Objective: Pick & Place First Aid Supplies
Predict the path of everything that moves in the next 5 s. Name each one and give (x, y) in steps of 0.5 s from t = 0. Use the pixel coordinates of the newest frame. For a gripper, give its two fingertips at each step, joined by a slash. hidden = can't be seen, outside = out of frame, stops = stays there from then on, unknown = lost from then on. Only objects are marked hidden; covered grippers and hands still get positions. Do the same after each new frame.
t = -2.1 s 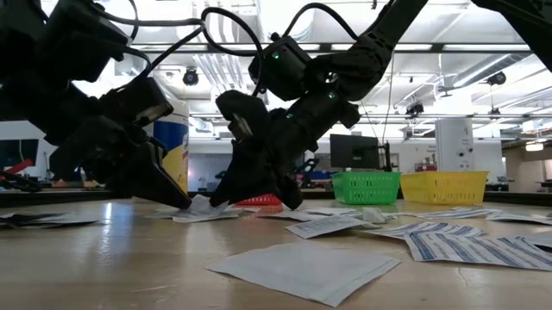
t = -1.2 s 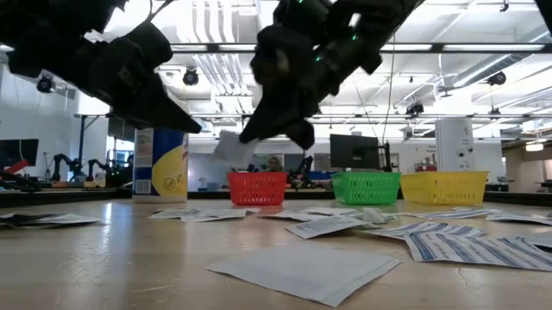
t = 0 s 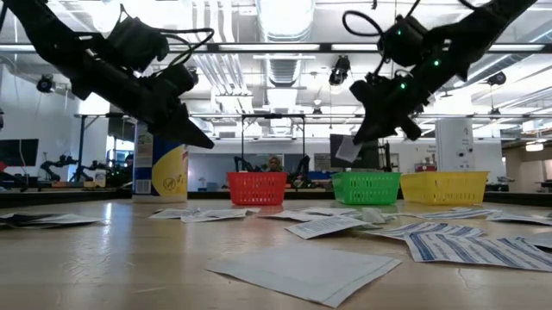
small white wipe packet: (349, 149) (362, 165) (365, 168) (365, 168) (365, 169) (366, 169) hidden hidden hidden hidden hidden
robot's left gripper: (210, 144)/(210, 144) (201, 154)/(201, 154) (209, 143)/(209, 143) (197, 150)/(197, 150) (184, 150)/(184, 150) (181, 148)/(181, 148) (187, 151)/(187, 151) (194, 137)/(194, 137) (172, 158)/(172, 158) (179, 169)/(179, 169) (188, 195)/(188, 195)
robot's right gripper: (353, 144)/(354, 144) (367, 162)/(367, 162) (369, 163)/(369, 163) (369, 163)/(369, 163) (370, 164)/(370, 164) (370, 165)/(370, 165) (370, 165)/(371, 166) (355, 148)/(360, 153) (343, 126)/(346, 129) (336, 103)/(338, 109) (302, 128)/(306, 135)

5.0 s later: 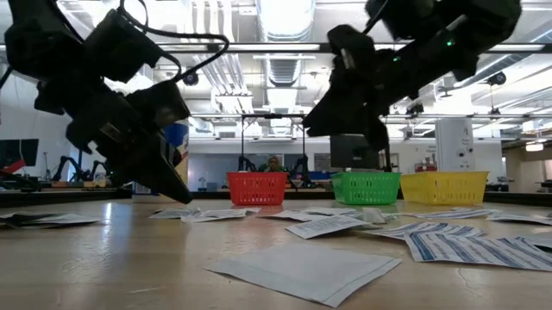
small white wipe packet: (174, 213) (174, 213) (174, 213) (174, 213) (174, 213) (175, 213) (180, 212) (189, 210) (191, 210) (200, 203) (226, 179)
robot's left gripper: (188, 195)/(188, 195) (158, 201)/(158, 201) (152, 206)/(152, 206) (149, 210)/(149, 210) (148, 212)/(148, 212) (148, 212)/(148, 212) (155, 218)/(155, 218) (158, 221)/(158, 221) (165, 214)/(165, 214) (177, 185)/(177, 185) (186, 144)/(186, 144)
robot's right gripper: (302, 128)/(306, 135) (247, 143)/(252, 151) (202, 173)/(213, 181) (194, 182)/(206, 189) (182, 201)/(195, 211) (187, 208)/(200, 219) (193, 213)/(203, 222) (201, 220)/(211, 228) (203, 218)/(203, 218) (216, 209)/(217, 209) (235, 173)/(235, 173)

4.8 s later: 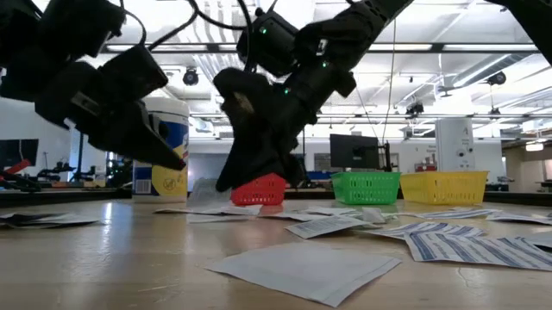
small white wipe packet: (210, 195) (252, 157) (319, 146) (349, 157) (366, 171) hidden hidden hidden hidden hidden hidden
robot's left gripper: (182, 161)/(182, 161) (190, 126)/(190, 126) (197, 126)/(197, 126) (206, 131)/(206, 131) (208, 132)/(208, 132) (207, 132)/(207, 132) (206, 134)/(206, 134) (201, 140)/(201, 140) (192, 136)/(192, 136) (171, 143)/(171, 143) (187, 183)/(187, 183)
robot's right gripper: (222, 187)/(222, 187) (262, 154)/(262, 154) (333, 145)/(333, 145) (357, 142)/(358, 142) (371, 176)/(371, 176) (370, 180)/(370, 180) (365, 174)/(371, 176) (356, 129)/(361, 133) (348, 118)/(350, 122) (325, 129)/(327, 133) (293, 147)/(295, 151)

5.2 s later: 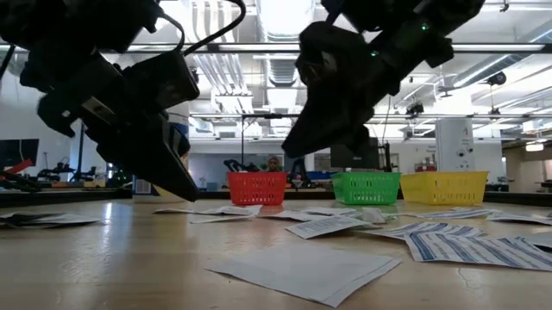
robot's left gripper: (195, 190)/(195, 190) (199, 206)/(199, 205) (190, 216)/(190, 216) (191, 215)/(191, 215) (221, 187)/(221, 187) (228, 182)/(228, 182) (196, 211)/(196, 211) (188, 218)/(188, 218) (186, 218)/(186, 218) (185, 219)/(185, 219) (194, 212)/(194, 212)
robot's right gripper: (284, 152)/(287, 156) (269, 175)/(272, 178) (272, 177)/(272, 178) (259, 163)/(258, 163) (243, 143)/(243, 143) (259, 135)/(257, 135) (250, 186)/(247, 185) (248, 208)/(243, 203) (243, 224)/(236, 213) (240, 220)/(235, 210) (239, 218)/(237, 213)

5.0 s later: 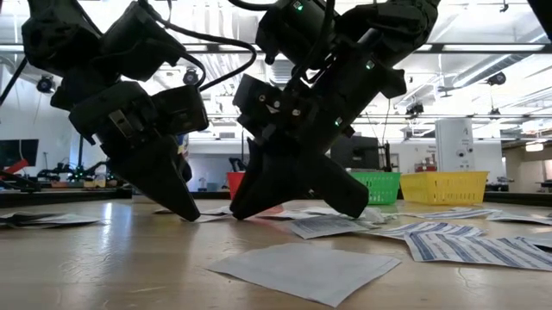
robot's left gripper: (194, 212)/(194, 212) (198, 209)/(198, 209) (200, 173)/(200, 173) (187, 171)/(187, 171) (194, 210)/(194, 210) (188, 225)/(188, 225) (191, 222)/(191, 222) (190, 219)/(190, 219) (191, 218)/(191, 218) (199, 189)/(199, 189) (196, 212)/(196, 212)
robot's right gripper: (239, 218)/(237, 213) (238, 217)/(238, 217) (241, 215)/(241, 215) (240, 193)/(240, 193) (241, 197)/(238, 192) (246, 216)/(240, 208) (244, 222)/(238, 215) (241, 237)/(236, 231) (238, 232)/(238, 232) (244, 224)/(244, 224) (244, 220)/(244, 220)

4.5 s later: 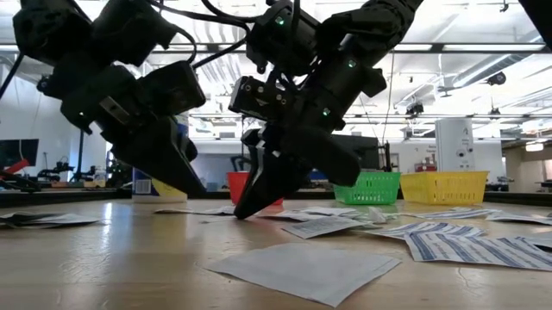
small white wipe packet: (216, 219) (218, 215) (220, 212) (222, 208) (222, 208) (222, 208) (221, 208) (218, 212) (217, 209) (240, 183) (290, 163)
robot's left gripper: (199, 189)/(199, 189) (196, 212)/(196, 212) (193, 215)/(193, 215) (188, 219)/(188, 219) (186, 220)/(186, 220) (186, 221)/(186, 221) (187, 220)/(187, 220) (187, 218)/(187, 218) (197, 191)/(197, 191) (206, 130)/(206, 130) (203, 114)/(203, 114)
robot's right gripper: (244, 224)/(244, 224) (244, 220)/(244, 220) (249, 178)/(248, 178) (245, 180)/(257, 191) (236, 193)/(251, 205) (229, 193)/(242, 206) (227, 202)/(234, 209) (230, 204)/(230, 204) (232, 198)/(232, 199) (252, 166)/(252, 166) (303, 149)/(303, 149)

